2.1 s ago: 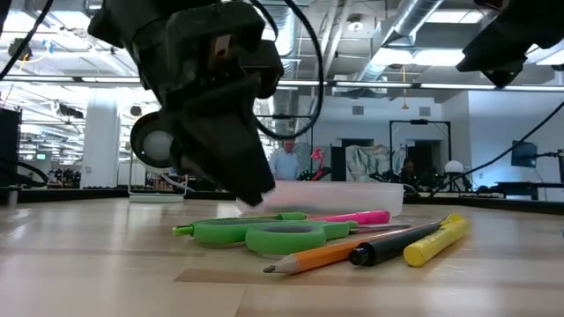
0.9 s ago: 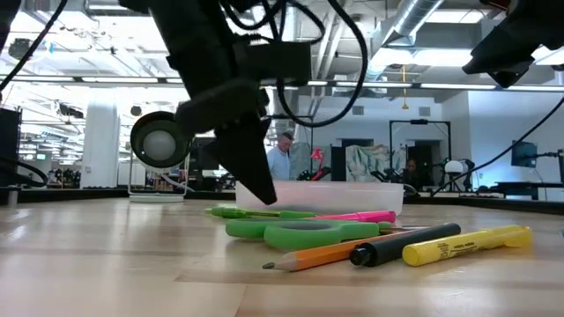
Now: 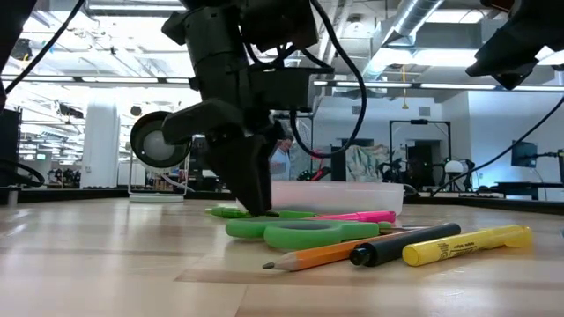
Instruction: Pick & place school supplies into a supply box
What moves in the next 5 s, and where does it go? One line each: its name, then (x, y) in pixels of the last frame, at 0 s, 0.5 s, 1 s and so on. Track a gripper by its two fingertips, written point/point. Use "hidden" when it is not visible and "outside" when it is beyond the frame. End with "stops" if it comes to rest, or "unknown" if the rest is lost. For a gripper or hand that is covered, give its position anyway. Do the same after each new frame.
green pen: (261, 214) (257, 214) (253, 215) (251, 214) (252, 208) (258, 200) (286, 175) (313, 149) (317, 185) (316, 205) (316, 205)
robot's left gripper: (268, 208)/(260, 213) (251, 233)/(245, 238) (234, 240)/(233, 240) (248, 221)/(248, 221) (255, 210)/(255, 211) (258, 207)/(258, 207) (311, 138)/(312, 138) (320, 138)/(321, 139) (316, 149)/(318, 150) (314, 149)/(321, 150) (296, 129)/(299, 127)
robot's right gripper: (476, 61)/(469, 73) (475, 65)/(468, 76) (475, 66)/(468, 77) (475, 66)/(469, 77) (475, 66)/(469, 77) (475, 66)/(469, 77) (475, 66)/(469, 77) (469, 58)/(463, 70) (467, 80)/(462, 90) (462, 90)/(458, 100) (435, 64)/(430, 74)

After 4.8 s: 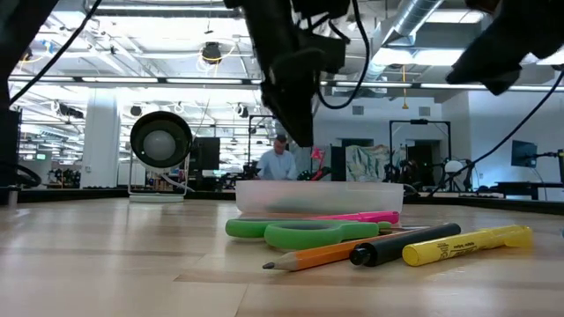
pink highlighter: (350, 218) (350, 218) (350, 218) (350, 218) (354, 219) (372, 219) (382, 219) (386, 219) (389, 219) (389, 215) (378, 188)
robot's left gripper: (303, 144)/(308, 144) (279, 84)/(279, 80) (221, 69)/(221, 57) (164, 90)/(163, 78) (153, 95)/(150, 86) (151, 93)/(149, 85) (155, 91)/(154, 84) (158, 89)/(158, 83) stops
robot's right gripper: (452, 70)/(447, 81) (417, 60)/(412, 71) (396, 87)/(387, 97) (347, 153)/(338, 156) (343, 190)/(332, 190) (367, 216)/(356, 214) (385, 223)/(379, 222) (393, 224)/(392, 224) (397, 226)/(395, 225) (396, 224)/(395, 224) (382, 189)/(382, 189)

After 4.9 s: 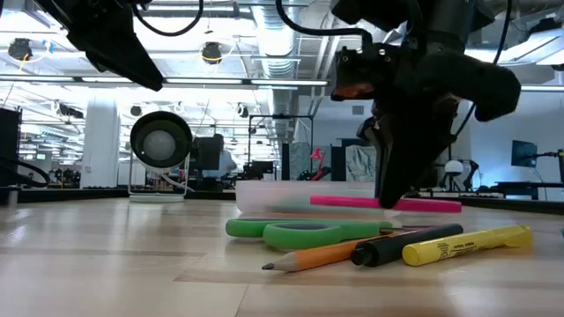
pink highlighter: (385, 203) (352, 125) (331, 159) (333, 180) (335, 201) stops
robot's left gripper: (161, 87)/(162, 82) (163, 86)/(164, 82) (165, 84)/(167, 80) (166, 83)/(169, 79) (170, 79)/(174, 73) (209, 54)/(208, 37) (279, 96)/(280, 70) (271, 196)/(277, 192) (262, 204)/(265, 201) (257, 214)/(259, 213) (266, 209)/(269, 207)
robot's right gripper: (386, 203)/(386, 203) (350, 127)/(349, 127) (329, 160)/(329, 160) (329, 165)/(329, 165) (329, 118)/(328, 121) (363, 49)/(362, 55) (412, 39)/(408, 43) (455, 18)/(451, 24) (475, 6)/(471, 12) (484, 3)/(480, 9) (483, 3)/(479, 9)

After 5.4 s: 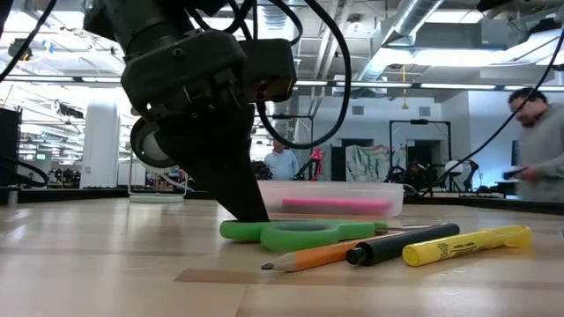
green-handled scissors: (314, 234) (298, 231) (298, 226) (302, 220) (313, 201) (329, 173) (336, 153) (310, 164) (285, 175) (299, 197) (301, 201)
orange pencil: (347, 250) (345, 251) (341, 252) (337, 252) stops
black pen: (404, 244) (410, 245) (426, 248) (445, 250) (452, 251) stops
yellow highlighter: (468, 244) (468, 244) (498, 252) (536, 261) (552, 265) stops
robot's left gripper: (257, 233)/(258, 235) (198, 248)/(197, 254) (200, 248)/(202, 248) (213, 243)/(214, 243) (258, 204)/(259, 204) (301, 164)/(301, 163) (280, 152)/(280, 152) (260, 159)/(260, 159) (258, 159)/(261, 161) (261, 156)/(270, 161) (279, 84)/(286, 82)
robot's right gripper: (483, 3)/(479, 9) (483, 3)/(479, 9) (483, 3)/(479, 9) (483, 3)/(479, 9) (483, 3)/(479, 9) (483, 6)/(479, 11) (483, 7)/(478, 12) (483, 7)/(479, 12) (481, 6)/(477, 11) (480, 5)/(476, 10) (488, 18)/(481, 26)

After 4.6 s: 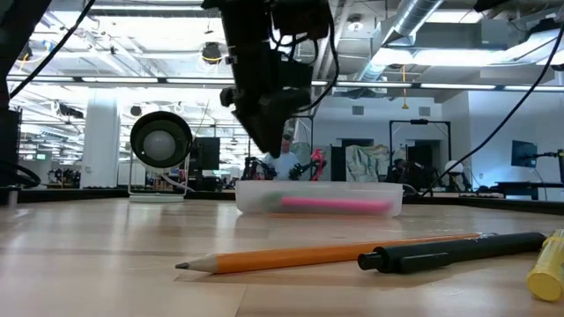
orange pencil: (336, 253) (336, 253) (336, 253) (336, 253) (336, 253) (336, 253) (336, 253) (336, 253) (336, 253) (304, 235) (273, 219)
black pen: (452, 251) (452, 251) (452, 251) (452, 251) (452, 251) (452, 251) (449, 250) (443, 249) (437, 248) (416, 242) (399, 238)
yellow highlighter: (552, 265) (552, 265) (552, 265) (552, 265) (552, 265) (552, 265) (557, 265) (524, 256) (482, 244) (466, 240) (454, 238)
blue drawing compass: hidden hidden hidden hidden hidden hidden hidden hidden (555, 252) (526, 243) (502, 235)
robot's left gripper: (264, 151)/(274, 156) (273, 67)/(279, 64) (204, 47)/(203, 38) (188, 32)/(194, 15) (191, 34)/(198, 18) (191, 43)/(199, 28) stops
robot's right gripper: (480, 4)/(476, 10) (480, 10)/(472, 21) (526, 67)/(503, 85) outside outside outside outside outside outside outside outside

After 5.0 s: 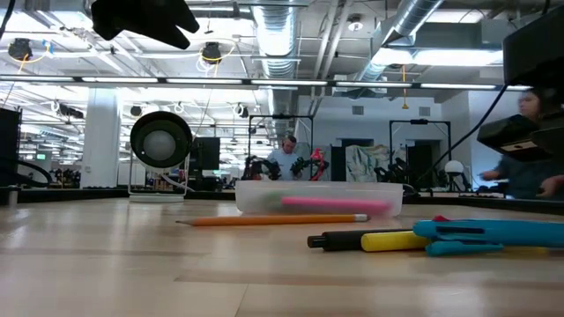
orange pencil: (273, 219) (259, 215) stops
blue drawing compass: (502, 235) (480, 196) (427, 114) (357, 133) (321, 134) (312, 144) (309, 164) (306, 183) (307, 190) stops
robot's left gripper: (189, 44)/(196, 31) (187, 46)/(194, 34) (187, 49)/(195, 38) (191, 51)/(199, 42) (191, 51)/(199, 41) (192, 50)/(201, 40) (192, 49)/(201, 39) (192, 50)/(200, 40) (176, 101)/(182, 90) (191, 150)/(194, 143) (211, 207)/(213, 205)
robot's right gripper: outside outside (486, 134)/(483, 135) (385, 154)/(385, 154) (357, 144)/(357, 145) (349, 150)/(349, 150) (346, 176)/(345, 176) (351, 171)/(350, 172) (355, 90)/(353, 97) (403, 26)/(398, 39) (433, 25)/(427, 40)

